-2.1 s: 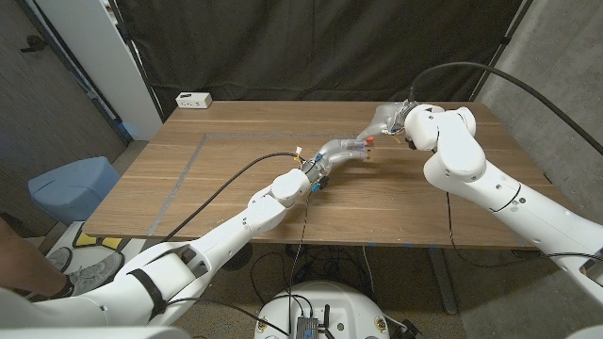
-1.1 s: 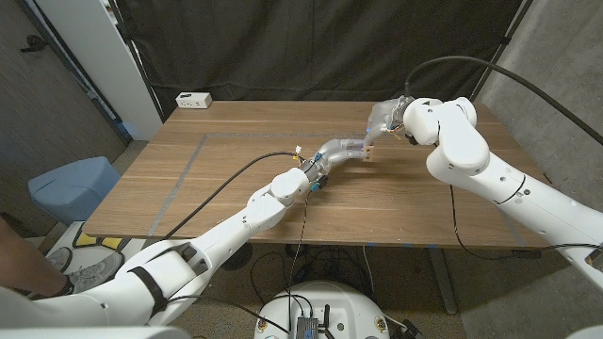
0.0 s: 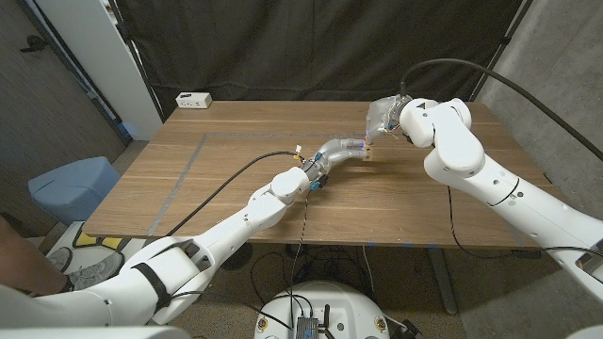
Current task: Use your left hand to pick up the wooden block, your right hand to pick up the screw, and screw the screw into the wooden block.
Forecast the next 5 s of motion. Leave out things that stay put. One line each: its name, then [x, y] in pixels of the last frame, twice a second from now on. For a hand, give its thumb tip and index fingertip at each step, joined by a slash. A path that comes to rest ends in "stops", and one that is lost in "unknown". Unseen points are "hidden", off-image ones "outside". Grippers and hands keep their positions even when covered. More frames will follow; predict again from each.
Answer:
right robot hand: [370, 142]/[367, 137] [371, 143]/[369, 138] [372, 143]/[370, 138] [372, 143]/[371, 138] [371, 143]/[372, 138] [370, 143]/[373, 138] [369, 143]/[374, 138] [368, 143]/[375, 138] stops

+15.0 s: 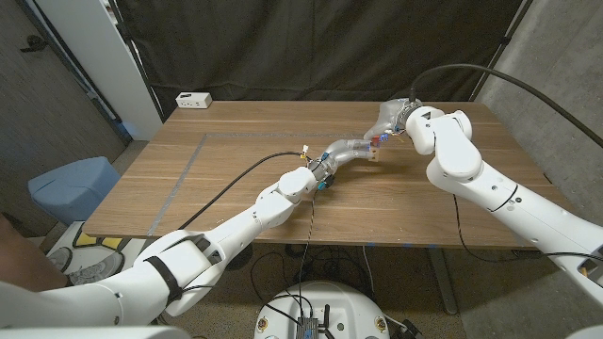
right robot hand: [365, 138]/[382, 138] [366, 141]/[382, 138] [371, 144]/[379, 138] stops

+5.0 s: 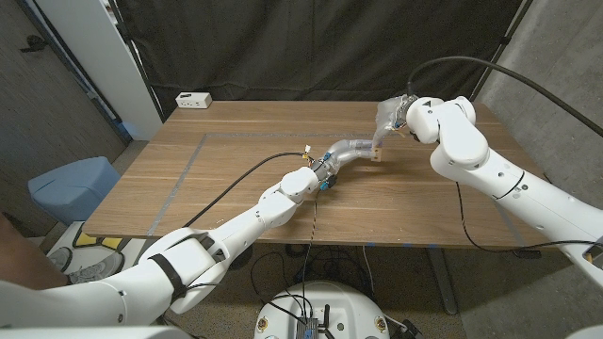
right robot hand: [375, 145]/[379, 139] [373, 143]/[380, 139] [371, 141]/[381, 139] [369, 139]/[381, 139] [367, 138]/[382, 139] [367, 137]/[382, 138] [364, 136]/[382, 136] [365, 137]/[381, 136] [366, 140]/[380, 136] [368, 142]/[378, 137] [372, 144]/[377, 138]

